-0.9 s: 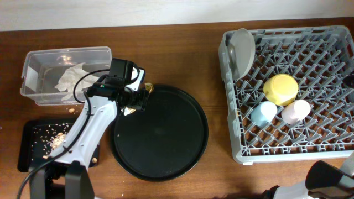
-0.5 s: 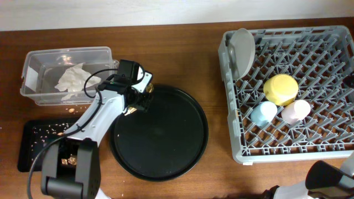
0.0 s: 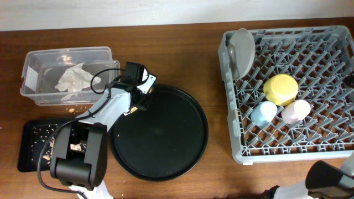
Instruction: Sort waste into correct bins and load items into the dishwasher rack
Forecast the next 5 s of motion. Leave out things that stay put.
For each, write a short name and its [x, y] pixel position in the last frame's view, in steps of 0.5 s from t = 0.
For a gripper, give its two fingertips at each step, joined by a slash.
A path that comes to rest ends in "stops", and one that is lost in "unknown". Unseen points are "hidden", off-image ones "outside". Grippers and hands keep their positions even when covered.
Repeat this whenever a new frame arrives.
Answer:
gold foil wrapper: [139, 99] [139, 91] [97, 72] [93, 73] stops
robot's left gripper: [139, 97]/[147, 101] [144, 92]/[144, 92] [83, 53]/[83, 53] [72, 61]/[85, 46] [66, 71]/[83, 51] [74, 152]/[98, 126] [78, 171]/[103, 145] [103, 128]/[132, 131] [105, 121]/[135, 130] [94, 122]/[125, 125] [89, 128]/[119, 126]

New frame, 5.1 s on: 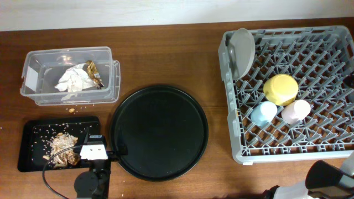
robot's right gripper: outside outside outside outside [335, 124]/outside [269, 122]/[296, 127] [256, 115]/[282, 117] [251, 119]/[278, 119] stops

